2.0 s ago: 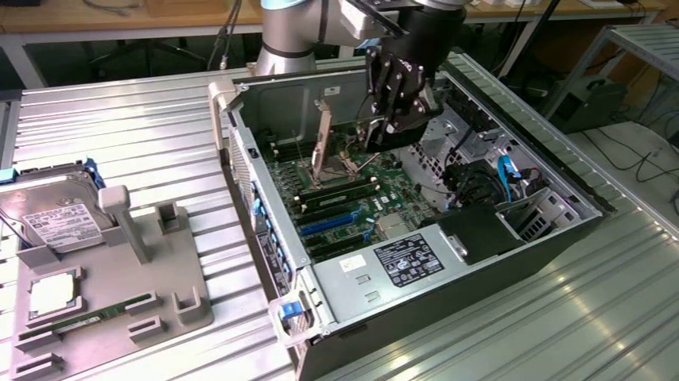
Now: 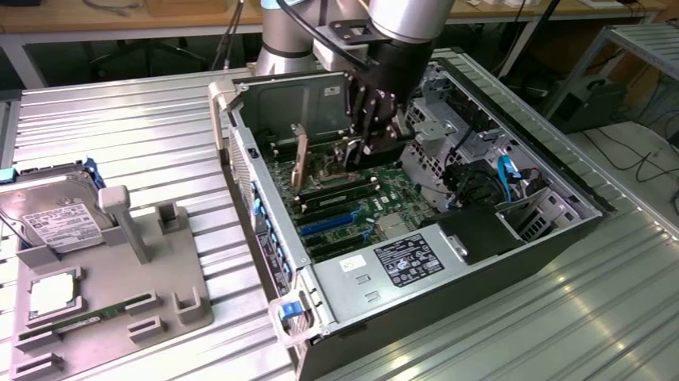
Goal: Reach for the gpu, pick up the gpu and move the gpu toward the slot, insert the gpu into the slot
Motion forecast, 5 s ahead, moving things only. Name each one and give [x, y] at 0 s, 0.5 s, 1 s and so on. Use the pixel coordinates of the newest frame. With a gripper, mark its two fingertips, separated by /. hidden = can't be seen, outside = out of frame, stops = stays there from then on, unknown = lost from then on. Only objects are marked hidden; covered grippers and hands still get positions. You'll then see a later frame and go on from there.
graphics card with metal bracket: [352, 156] [352, 159] [351, 163] [350, 167] [349, 170] [348, 173] [347, 176] [345, 179] [343, 183] [341, 187] [340, 190]
gripper: [356, 151]/[362, 160] [355, 156]/[361, 165] [355, 159]/[360, 167] [353, 162]/[359, 171] [351, 165]/[356, 174] [351, 168]/[356, 177] [347, 172]/[353, 181] [348, 176]/[354, 185] [347, 181]/[352, 190] [346, 184]/[351, 193] [344, 186]/[349, 195]

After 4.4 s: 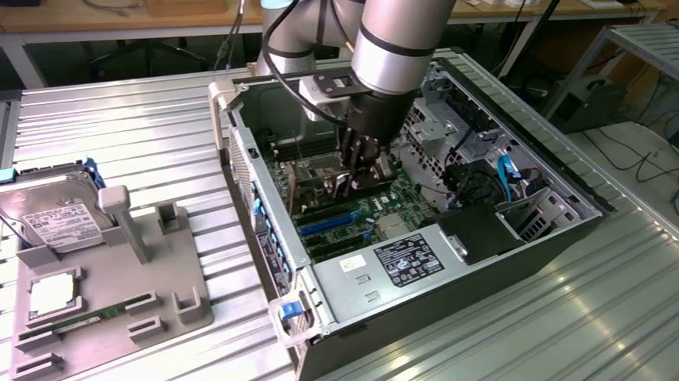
graphics card with metal bracket: [342, 186] [340, 189] [338, 193] [336, 197] [334, 200] [333, 202] [332, 204] [331, 206] [330, 209] stops
gripper: [346, 183]/[351, 193] [345, 186]/[350, 195] [342, 190]/[347, 199] [340, 194]/[345, 203] [340, 197]/[345, 206] [339, 199]/[344, 208] [339, 201]/[344, 210] [336, 203]/[341, 212] [334, 205]/[339, 214] stops

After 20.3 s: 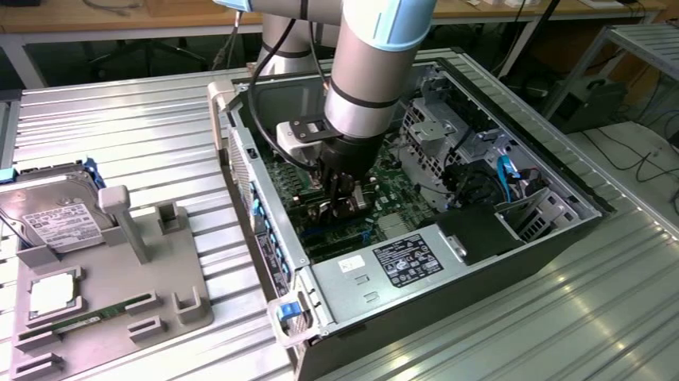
gripper: [328, 209]/[332, 218] [328, 209]/[332, 218] [327, 209]/[331, 218] [326, 211]/[330, 220] [325, 211]/[330, 221] [325, 209]/[331, 221] [326, 204]/[332, 216] [327, 197]/[334, 210] [328, 193]/[334, 206] [330, 198]/[332, 201] [331, 199]/[331, 199]

